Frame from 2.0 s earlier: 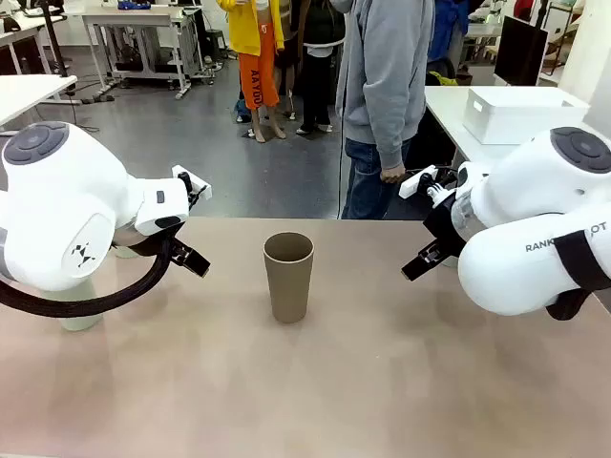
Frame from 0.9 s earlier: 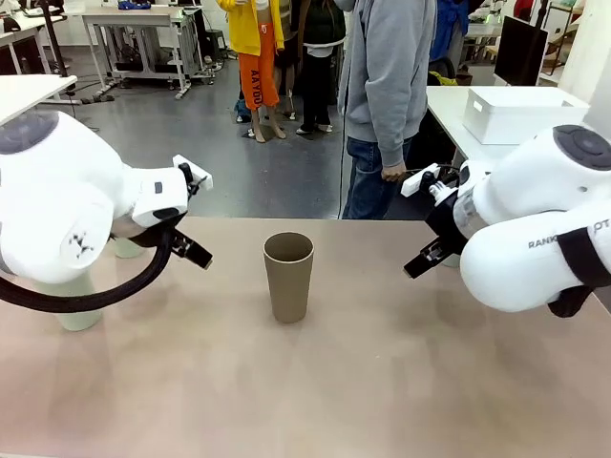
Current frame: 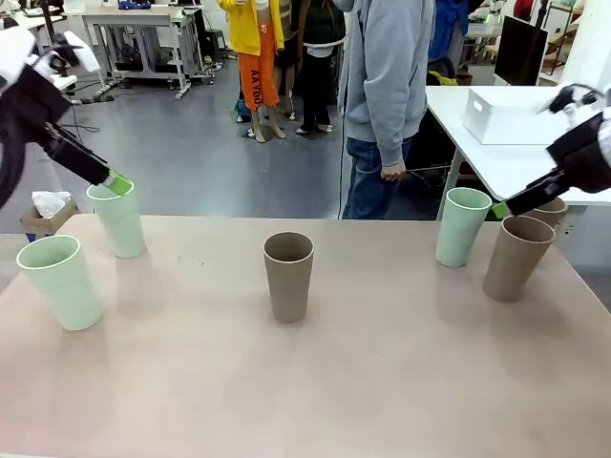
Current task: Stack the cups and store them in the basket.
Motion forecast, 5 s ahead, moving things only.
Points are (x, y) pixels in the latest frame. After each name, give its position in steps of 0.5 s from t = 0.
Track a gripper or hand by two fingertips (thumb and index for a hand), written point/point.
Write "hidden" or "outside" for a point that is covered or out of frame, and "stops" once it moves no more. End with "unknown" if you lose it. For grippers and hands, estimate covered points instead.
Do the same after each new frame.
hand on the left: (404, 177)/(398, 178) (403, 177)/(397, 178) (402, 177)/(396, 178) (402, 177)/(396, 179) (403, 177)/(397, 179) (404, 177)/(398, 179) (400, 175)/(394, 177) (372, 170)/(366, 172) (330, 180)/(324, 181) (288, 191)/(282, 189) (245, 198)/(238, 198)
hand on the right: outside outside outside outside outside outside outside outside outside (386, 180)/(390, 180) (363, 197)/(368, 194)
robot's left gripper: (123, 190)/(104, 167) (107, 186)/(93, 163) (7, 186)/(21, 162) outside outside stops
robot's right gripper: (531, 193)/(498, 211) (567, 156)/(541, 175) outside outside outside outside stops

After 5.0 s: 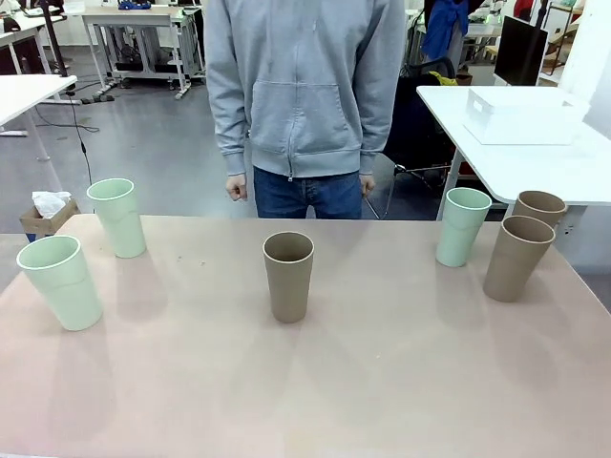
hand on the left: (245, 198)/(238, 198) (242, 206)/(234, 205) (237, 215)/(229, 215) (245, 221)/(237, 222) (248, 214)/(241, 214) stops
hand on the right: (363, 197)/(368, 194) (347, 204)/(353, 201) (352, 199)/(357, 198) (360, 204)/(365, 203) (358, 210)/(363, 208) stops
robot's left gripper: outside outside outside outside outside outside outside outside outside outside outside/(3, 244)
robot's right gripper: outside outside outside outside outside outside (604, 151)/outside (587, 186)/(603, 198) (581, 198)/(595, 210) (572, 200)/(586, 213) (549, 214)/(563, 227)

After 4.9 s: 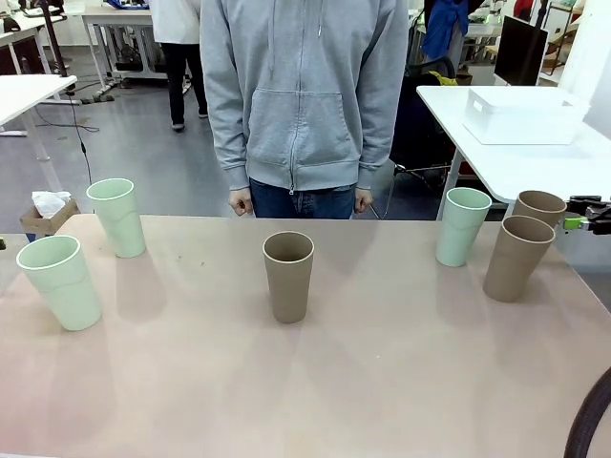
robot's left gripper: outside/(1, 244) outside/(18, 253) (4, 290)/(29, 260) (13, 290)/(37, 261) (29, 285)/(50, 256) (33, 292)/(56, 261) (42, 297)/(66, 266) (44, 300)/(69, 269) (47, 303)/(72, 273) (52, 306)/(77, 277) (57, 307)/(82, 277)
robot's right gripper: (551, 211)/(565, 224) (546, 220)/(561, 235) (542, 220)/(556, 235) (541, 220)/(556, 236) (540, 221)/(553, 236) (539, 220)/(552, 235) (539, 221)/(551, 236) (536, 221)/(549, 236) (530, 228)/(546, 243) (523, 233)/(541, 248) (512, 234)/(530, 250)

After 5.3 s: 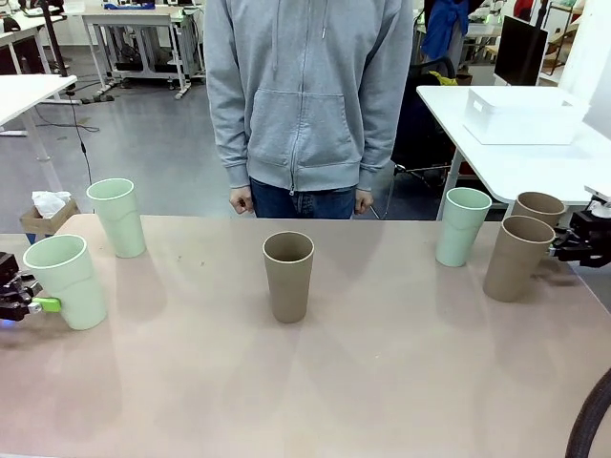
light green cup: (69, 282) (70, 284) (71, 284) (73, 284) (73, 283) (72, 285) (71, 287) (71, 286) (72, 284) (52, 230) (62, 163)
brown cup: (528, 231) (527, 231) (526, 231) (524, 230) (522, 230) (524, 230) (530, 231) (530, 231) (530, 231) (548, 193) (570, 139)
robot's left gripper: (60, 305)/(87, 276) (65, 307)/(93, 278) (72, 301)/(100, 271) (76, 303)/(103, 272) (75, 311)/(103, 279) (85, 311)/(104, 287) (92, 306)/(99, 296) (77, 314)/(101, 287) (78, 312)/(102, 285) (64, 256)/(83, 231) (73, 181)/(88, 161)
robot's right gripper: (512, 234)/(530, 250) (511, 235)/(529, 251) (507, 234)/(524, 250) (504, 234)/(521, 249) (501, 234)/(517, 250) (506, 235)/(520, 248) (511, 237)/(517, 243) (510, 234)/(525, 247) (511, 234)/(525, 247) (527, 193)/(538, 207) (549, 140)/(555, 154)

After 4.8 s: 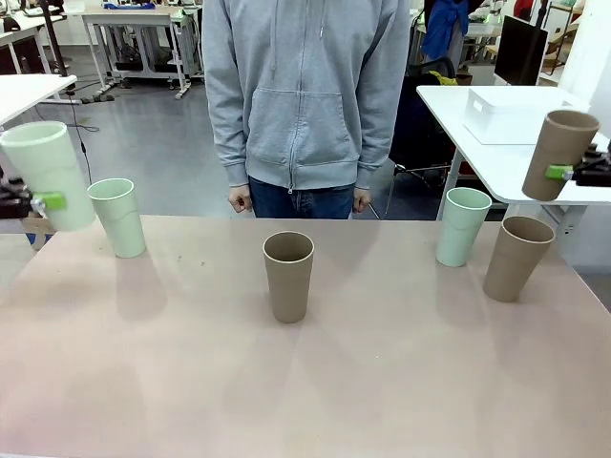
light green cup: (51, 175) (78, 145) (100, 154) (123, 174) (164, 212) (182, 237) (177, 244) stops
brown cup: (558, 155) (588, 114) (596, 127) (583, 144) (531, 222) (505, 236) (489, 238) stops
hand on the left: (251, 209)/(243, 208) (251, 209)/(243, 208) (252, 210)/(244, 209) (252, 209)/(244, 208) (252, 210)/(244, 209) (251, 210)/(243, 209) (251, 210)/(243, 209) (251, 209)/(243, 209) (252, 209)/(244, 209) (239, 211)/(230, 209) (181, 198)/(147, 196)
hand on the right: (354, 212)/(360, 210) (354, 212)/(360, 210) (356, 212)/(362, 210) (355, 212)/(361, 210) (355, 212)/(361, 210) (354, 213)/(360, 211) (354, 213)/(360, 211) (354, 212)/(360, 211) (355, 212)/(361, 211) (359, 213)/(366, 212) (408, 206)/(434, 203)
robot's left gripper: (66, 206)/(82, 184) (92, 169)/(109, 151) (121, 183)/(140, 165) (142, 205)/(159, 180) (182, 245)/(195, 212) (198, 270)/(208, 238) (193, 275)/(202, 244) stops
robot's right gripper: (538, 161)/(545, 175) (570, 120)/(583, 131) (576, 136)/(598, 147) (555, 152)/(578, 168) (498, 223)/(517, 247) (474, 236)/(488, 260) (459, 238)/(471, 262) stops

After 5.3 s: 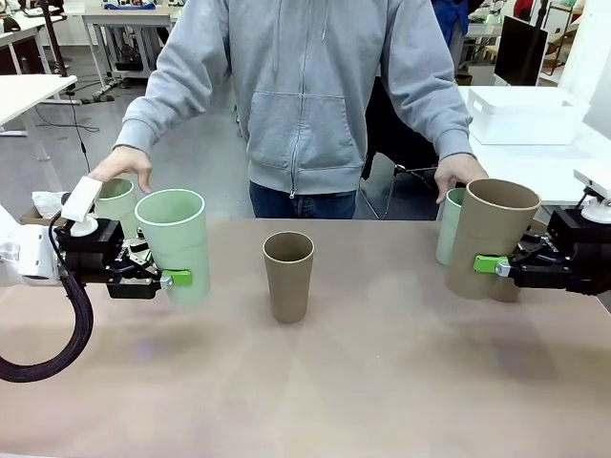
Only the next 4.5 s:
light green cup: (119, 218) (124, 141) (141, 84) (161, 155) (166, 188) (171, 215) stops
brown cup: (288, 276) (288, 276) (288, 276) (288, 276) (288, 276) (288, 276) (287, 275) (259, 145) (183, 75) (157, 138)
light green cup: (461, 227) (484, 153) (520, 97) (516, 156) (507, 185) (500, 207) stops
brown cup: (516, 259) (516, 259) (516, 259) (516, 259) (516, 259) (516, 258) (514, 255) (520, 114) (531, 65) (520, 142)
hand on the left: (147, 191)/(97, 189) (152, 119)/(97, 109) (177, 49)/(105, 30) (216, 115)/(147, 90) (264, 136)/(214, 128) (303, 163)/(272, 171) (302, 209)/(293, 237) (284, 107)/(244, 115) (220, 46)/(146, 10) (195, 114)/(119, 84)
hand on the right: (438, 202)/(475, 198) (457, 135)/(508, 109) (482, 76)/(553, 37) (479, 128)/(561, 101) (475, 143)/(560, 124) (477, 164)/(557, 153) (498, 205)/(545, 209) (500, 89)/(555, 93) (497, 28)/(578, 13) (485, 102)/(573, 87)

